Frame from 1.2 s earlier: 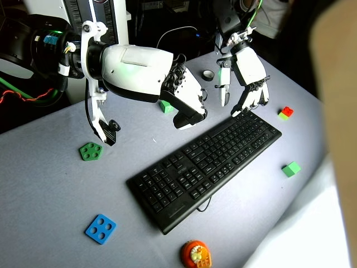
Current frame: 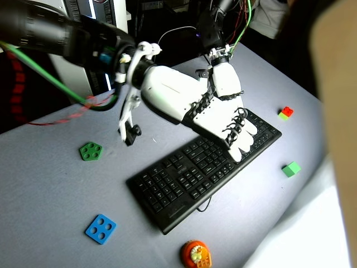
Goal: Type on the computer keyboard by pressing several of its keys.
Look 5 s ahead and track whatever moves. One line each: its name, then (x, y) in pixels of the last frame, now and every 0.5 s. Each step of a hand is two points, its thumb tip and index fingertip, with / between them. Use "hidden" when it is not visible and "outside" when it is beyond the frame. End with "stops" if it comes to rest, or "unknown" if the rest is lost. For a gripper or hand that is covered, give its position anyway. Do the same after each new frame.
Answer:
left white robot hand: (215, 109)/(255, 132) (214, 118)/(239, 148) (219, 116)/(238, 139) (220, 118)/(236, 138) (221, 119)/(237, 140) (222, 119)/(239, 141) (221, 119)/(235, 139) (222, 119)/(237, 141) (224, 123)/(241, 147) (225, 121)/(244, 146) (227, 118)/(247, 144)
right white robot hand: (202, 102)/(231, 132) (210, 106)/(238, 136) (212, 105)/(240, 134) (214, 104)/(241, 133) (215, 103)/(242, 132) (217, 103)/(242, 132) (218, 103)/(241, 132) (218, 103)/(243, 132) (220, 100)/(247, 133) (220, 103)/(248, 135) (220, 108)/(249, 138)

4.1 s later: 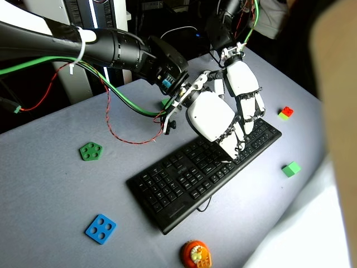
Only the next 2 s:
left white robot hand: (224, 124)/(242, 148) (226, 121)/(245, 146) (227, 118)/(247, 144) (229, 114)/(250, 142) (223, 114)/(242, 141)
right white robot hand: (221, 99)/(248, 133) (220, 104)/(248, 136) (220, 109)/(249, 138) (219, 113)/(249, 141) (222, 107)/(253, 139)

